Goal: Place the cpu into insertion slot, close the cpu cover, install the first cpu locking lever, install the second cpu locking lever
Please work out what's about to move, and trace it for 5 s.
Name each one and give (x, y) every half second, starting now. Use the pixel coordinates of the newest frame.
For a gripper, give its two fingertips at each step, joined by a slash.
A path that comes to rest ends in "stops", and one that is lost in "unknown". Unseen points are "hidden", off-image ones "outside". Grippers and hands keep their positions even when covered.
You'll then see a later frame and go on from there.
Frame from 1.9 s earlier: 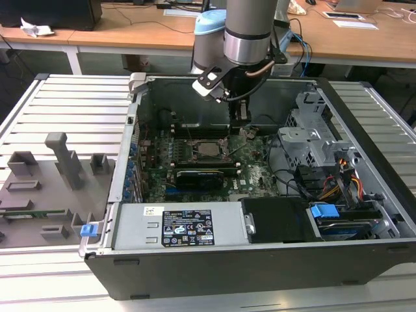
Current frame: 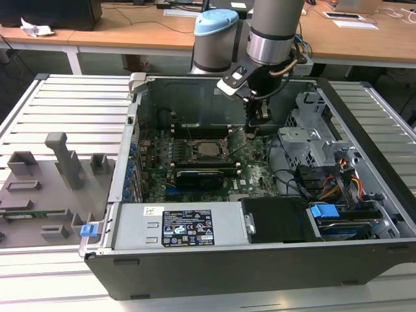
metal CPU socket cover: (235, 142) (235, 142) (235, 142) (235, 142) (235, 142) (234, 141) (231, 140) (229, 139) (226, 139) (224, 138) (217, 144)
gripper: (249, 134)/(249, 134) (252, 134)/(252, 134) (252, 136)/(252, 136) (252, 138)/(252, 137) (251, 138)/(251, 138) (249, 138)/(249, 138) (245, 138)/(245, 138) (241, 138)/(241, 138) (237, 138)/(237, 138) (234, 138)/(234, 138) (230, 139)/(230, 138)

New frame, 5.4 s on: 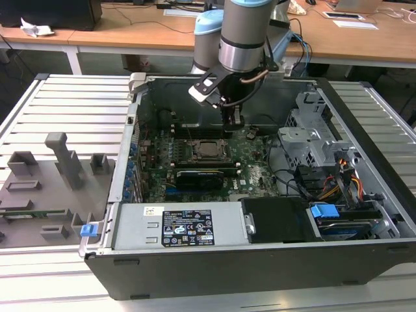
gripper: (226, 139)/(226, 139) (223, 139)/(223, 139) (213, 139)/(213, 139) (209, 139)/(209, 139) (209, 136)/(209, 136) (210, 128)/(210, 128) stops

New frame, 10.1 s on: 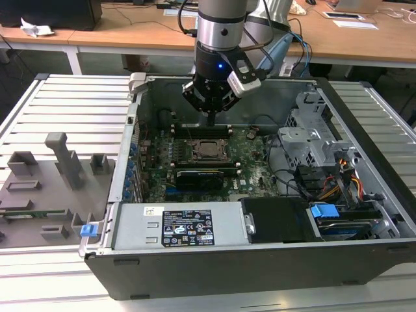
thin metal CPU locking lever: (188, 130) (188, 130) (188, 130) (188, 130) (188, 130) (188, 130) (188, 130) (188, 130) (192, 131) (197, 132) (201, 133)
gripper: (210, 127)/(210, 127) (204, 127)/(204, 127) (195, 129)/(195, 129) (188, 130)/(188, 130) (183, 130)/(183, 130) (180, 129)/(180, 129) (180, 127)/(180, 127) (180, 126)/(180, 126) (181, 125)/(181, 125) (185, 125)/(185, 125) (191, 125)/(191, 125)

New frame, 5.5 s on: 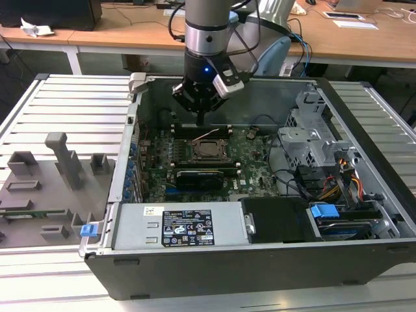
gripper: (200, 126)/(200, 126) (203, 126)/(203, 126) (204, 128)/(204, 128) (205, 129)/(204, 129) (205, 129)/(205, 129) (206, 131)/(206, 131) (208, 132)/(208, 132) stops

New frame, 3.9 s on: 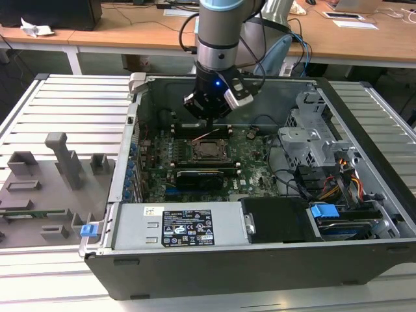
gripper: (208, 131)/(208, 131) (209, 132)/(209, 132) (210, 132)/(210, 132) (210, 133)/(210, 133) (211, 133)/(211, 133) (211, 134)/(211, 134) (213, 135)/(212, 135) (214, 136)/(214, 136) stops

